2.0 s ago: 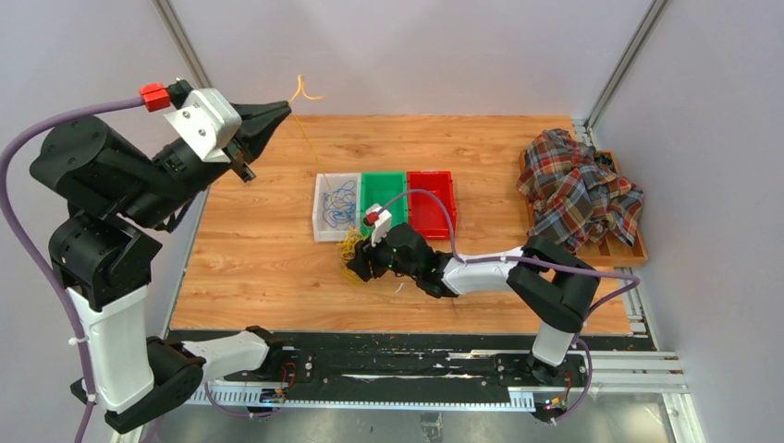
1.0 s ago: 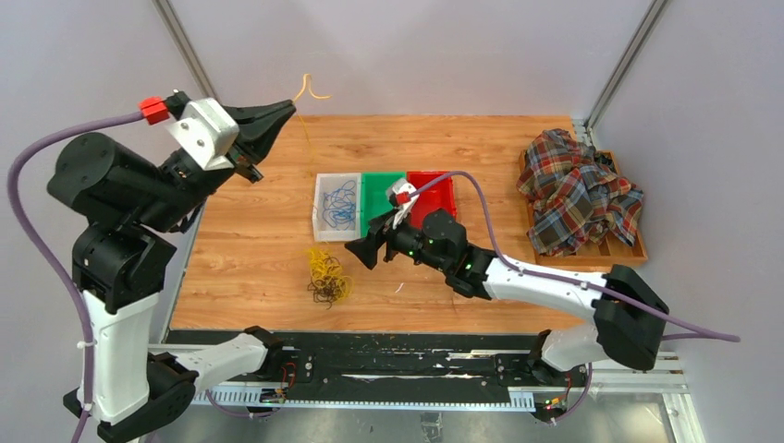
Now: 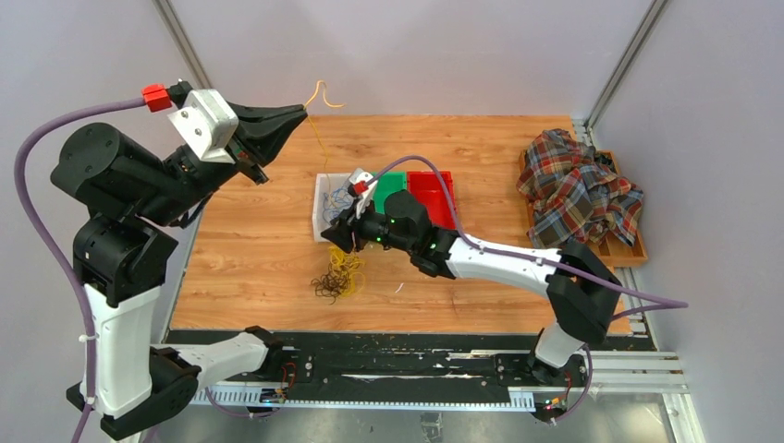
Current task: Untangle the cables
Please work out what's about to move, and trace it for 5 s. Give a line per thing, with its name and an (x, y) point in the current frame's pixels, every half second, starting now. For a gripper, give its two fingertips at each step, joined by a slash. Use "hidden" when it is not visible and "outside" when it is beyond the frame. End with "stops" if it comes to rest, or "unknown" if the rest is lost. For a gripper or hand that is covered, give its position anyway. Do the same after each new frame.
long yellow cable: (342, 256) (343, 254) (339, 226) (345, 245) (363, 257) (371, 264) (366, 265) (364, 267) (380, 270) (371, 269) (366, 268)
long dark brown cable: (330, 284) (333, 283) (336, 283) (337, 284) (347, 280) (360, 278) (366, 280) stops
small yellow and brown cable bundle: (341, 281) (346, 281) (350, 281) (351, 283) (360, 281) (370, 283) stops
robot's left gripper: (306, 109)/(306, 109) (285, 88)/(285, 88) (219, 3)/(219, 3) outside (283, 166)/(283, 166) (317, 240)/(332, 273) (353, 243)/(359, 267) (353, 250)/(353, 250) (353, 241)/(357, 256) (361, 245)/(363, 264) (356, 250)/(356, 250)
robot's right gripper: (321, 234)/(328, 224) (337, 246)/(341, 242) (345, 264)/(351, 259) (361, 271)/(365, 268) (380, 253)/(380, 252) (380, 252)/(381, 251) (367, 251)/(367, 250) (372, 253)/(372, 252) (391, 260)/(391, 259) (372, 255)/(372, 254) (371, 256)/(372, 254)

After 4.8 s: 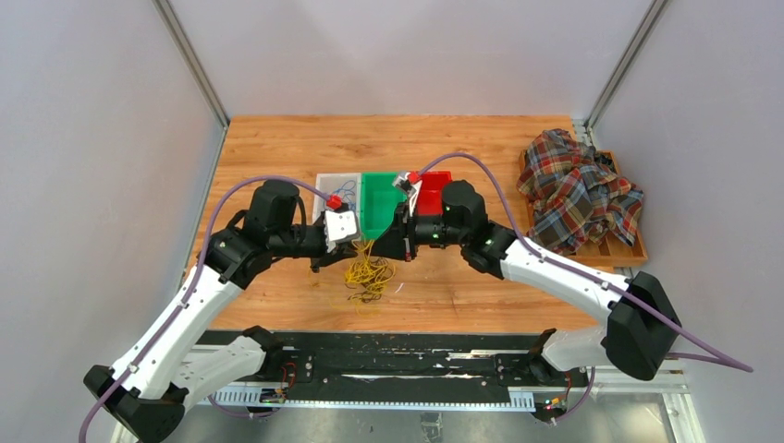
long yellow cable: (368, 269) (364, 266) (360, 264) (356, 264) (351, 264) (362, 262) (369, 262) (345, 257) (339, 252) (344, 253) (341, 262)
robot's left gripper: (358, 250)/(359, 255) (354, 245)/(354, 245) (353, 236)/(353, 236) (353, 229)/(353, 229) (354, 227)/(354, 227) (357, 218)/(357, 218) (344, 194)/(344, 194) (300, 140)/(300, 140) (328, 164)/(328, 164) stops
robot's right gripper: (367, 252)/(367, 252) (383, 253)/(386, 249) (383, 250)/(393, 240) (363, 259)/(376, 238) (346, 252)/(355, 240) (352, 253)/(358, 247) (385, 268)/(389, 265) (401, 276)/(403, 275) (371, 230)/(388, 214) (340, 236)/(349, 222) (336, 249)/(340, 243)

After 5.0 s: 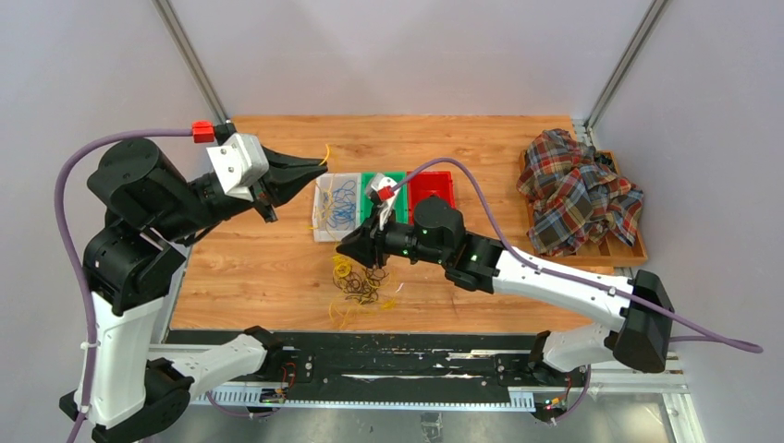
long yellow cable: (341, 262) (343, 259) (345, 248) (336, 243) (332, 220) (319, 211) (334, 198) (320, 193) (328, 176) (297, 170) (310, 195)
robot's left gripper: (329, 164)/(329, 164) (326, 154)/(326, 154) (333, 154)/(333, 154) (330, 147)/(330, 147) (311, 115)/(311, 115) (310, 122)/(310, 122) (324, 130)/(324, 130) (319, 124)/(319, 124) (323, 113)/(323, 113) (256, 56)/(256, 56) (267, 81)/(267, 81)
robot's right gripper: (336, 249)/(340, 243) (349, 260)/(361, 244) (340, 241)/(352, 218) (327, 240)/(331, 234) (350, 270)/(352, 267) (356, 255)/(373, 236) (334, 224)/(351, 197) (326, 227)/(332, 219) (329, 239)/(331, 236) (354, 270)/(359, 266) (377, 249)/(378, 249)

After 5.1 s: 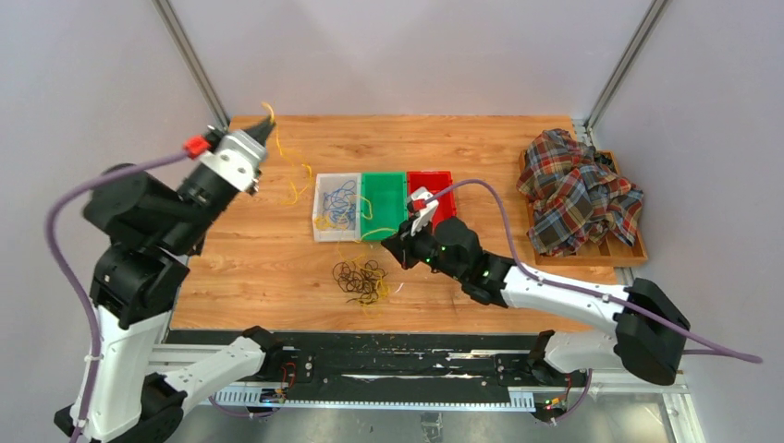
long yellow cable: (321, 206) (350, 238) (355, 240) (383, 228) (401, 218) (418, 208) (436, 199) (426, 206) (369, 238) (357, 245) (334, 252)
robot's left gripper: (277, 119)/(277, 119) (286, 188)/(286, 188) (293, 228)/(293, 228) (290, 272)/(290, 272) (282, 274)/(282, 274) (272, 271)/(272, 271) (253, 271)/(253, 271) (244, 261)/(245, 262) (257, 223)/(270, 250) (271, 237)/(279, 270) (279, 250)/(288, 284)
robot's right gripper: (382, 240)/(382, 240) (353, 201)/(354, 200) (331, 196)/(332, 196) (411, 179)/(411, 178) (488, 158)/(489, 158) (552, 140)/(553, 139) (616, 123)/(617, 123) (625, 118)/(626, 118) (439, 185)/(440, 184) (415, 229)/(432, 221) (370, 273)/(385, 253)

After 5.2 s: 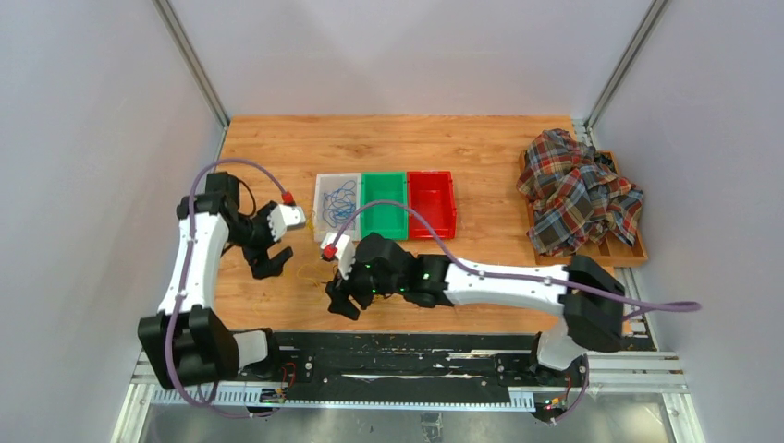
long yellow cable: (314, 256) (308, 265) (317, 272) (316, 273) (317, 272) (323, 275) (329, 277) (327, 273) (323, 267) (318, 262) (318, 261)
long dark brown cable: hidden (360, 281) (359, 283) (359, 284) (359, 285) (358, 286) (357, 287) (353, 280) (348, 271) (344, 261) (346, 250)
small yellow and brown cable bundle: hidden (370, 290) (372, 289) hidden hidden hidden (377, 292) (374, 287) (368, 279) (364, 271) (362, 258)
robot's left gripper: (273, 242)/(283, 273) (276, 262)/(278, 296) (285, 243)/(288, 281) (290, 266)/(295, 296) (274, 221)/(285, 246) (277, 196)/(292, 229) (334, 244)/(335, 282) (337, 266)/(337, 267) (326, 234)/(326, 234) (336, 221)/(336, 221) (339, 216)/(339, 216)
robot's right gripper: (330, 307)/(340, 285) (315, 286)/(327, 269) (327, 262)/(337, 251) (348, 303)/(357, 289) (360, 294)/(360, 294) (360, 271)/(360, 271) (356, 276)/(356, 276) (355, 276)/(355, 275) (379, 261)/(386, 250) (349, 239)/(364, 215) (342, 225)/(353, 212)

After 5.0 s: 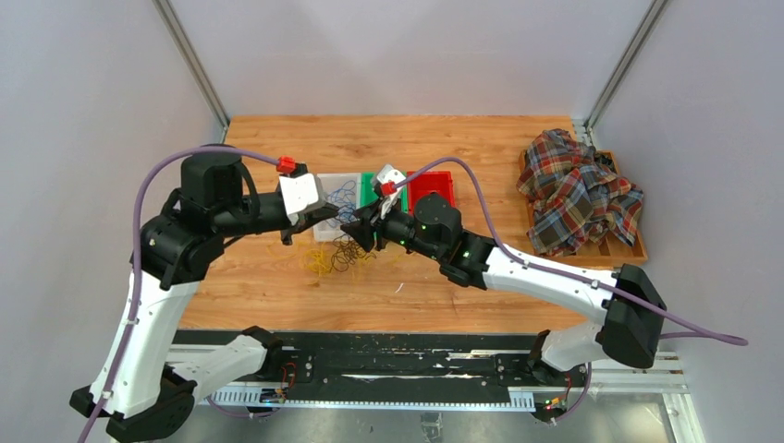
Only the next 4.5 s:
long dark brown cable: (347, 248) (353, 213) (344, 177) (315, 148) (263, 133) (234, 135) (329, 128) (412, 89) (444, 102) (440, 124)
small yellow and brown cable bundle: (361, 257) (384, 276) (389, 284) (391, 289) (392, 288) (395, 281) stops
robot's left gripper: (339, 212)/(339, 212) (335, 173)/(335, 173) (324, 127)/(324, 127) (234, 34)/(234, 34) outside outside outside (414, 13)/(414, 13) (433, 25)/(433, 25) (443, 47)/(443, 47)
robot's right gripper: (341, 225)/(351, 213) (348, 239)/(353, 233) (361, 262)/(367, 257) (358, 261)/(365, 254) (359, 268)/(370, 257) (368, 242)/(385, 227) (367, 205)/(387, 191) (413, 180)/(437, 175) (452, 183)/(474, 183) (454, 193)/(476, 194)

